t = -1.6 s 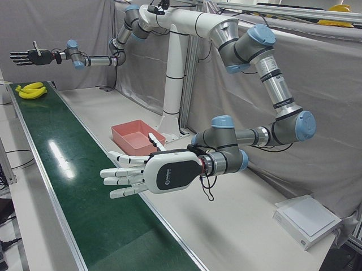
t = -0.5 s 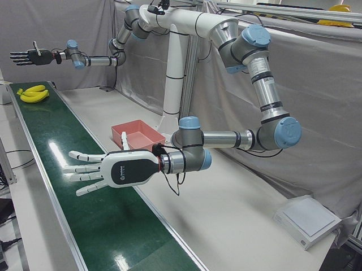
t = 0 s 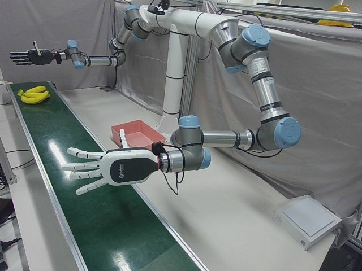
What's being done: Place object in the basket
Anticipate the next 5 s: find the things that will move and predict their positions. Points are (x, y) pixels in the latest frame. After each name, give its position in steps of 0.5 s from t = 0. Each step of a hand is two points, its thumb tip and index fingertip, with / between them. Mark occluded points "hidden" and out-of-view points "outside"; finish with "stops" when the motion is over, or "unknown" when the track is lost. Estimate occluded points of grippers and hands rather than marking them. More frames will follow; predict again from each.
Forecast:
bunch of yellow bananas: (34, 95) (35, 97) (36, 99) (37, 100) (38, 101) (39, 103) (39, 104) (40, 106) (41, 107) (42, 109) (43, 111)
right robot hand: (122, 130)/(68, 150) (118, 139)/(67, 151) (115, 144)/(66, 151) (118, 138)/(67, 150) (118, 136)/(67, 150) stops

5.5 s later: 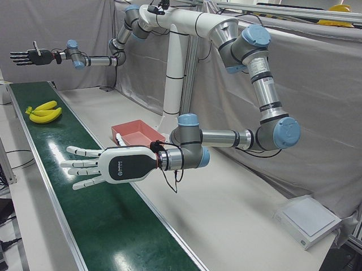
bunch of yellow bananas: (44, 112) (45, 114) (46, 116) (48, 118) (49, 120) (50, 122) (51, 124) (52, 126) (54, 129) (55, 131) (57, 134)
right robot hand: (118, 134)/(67, 148) (118, 134)/(67, 149) (118, 137)/(68, 152) (117, 139)/(69, 155) (117, 141)/(70, 158) (116, 142)/(69, 159) (116, 142)/(69, 160) (115, 143)/(68, 160) (113, 142)/(65, 159) stops

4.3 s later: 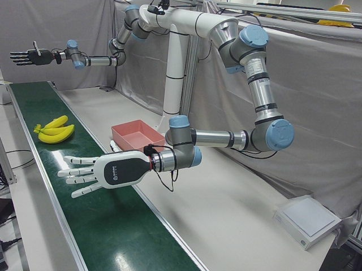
bunch of yellow bananas: (55, 130) (56, 133) (58, 135) (59, 137) (60, 140) (62, 143) (63, 145) (65, 148) (67, 151) (69, 155) (71, 158)
right robot hand: (112, 142)/(64, 158) (112, 142)/(64, 158) (112, 142)/(64, 159) (111, 143)/(63, 158) (98, 136)/(52, 143) (88, 130)/(45, 131) (87, 127)/(48, 127) (86, 124)/(51, 124) (81, 129)/(45, 131) (76, 135)/(37, 140) (75, 140)/(43, 144)

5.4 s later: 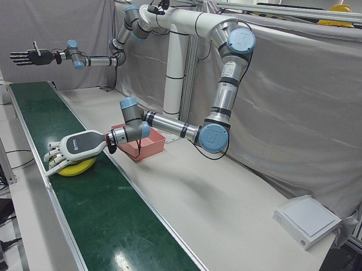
bunch of yellow bananas: (73, 160) (82, 146) (92, 132) (103, 121) (119, 120) (133, 120) (134, 125) (135, 130) (137, 136) stops
right robot hand: (74, 143)/(49, 146) (77, 130)/(57, 133) (80, 117)/(64, 119) (88, 108)/(75, 110) (108, 109)/(95, 112) (127, 111)/(114, 114) (130, 112)/(118, 117) (135, 111)/(120, 117) (144, 104)/(120, 113) (145, 97)/(118, 106) (140, 88)/(115, 98)

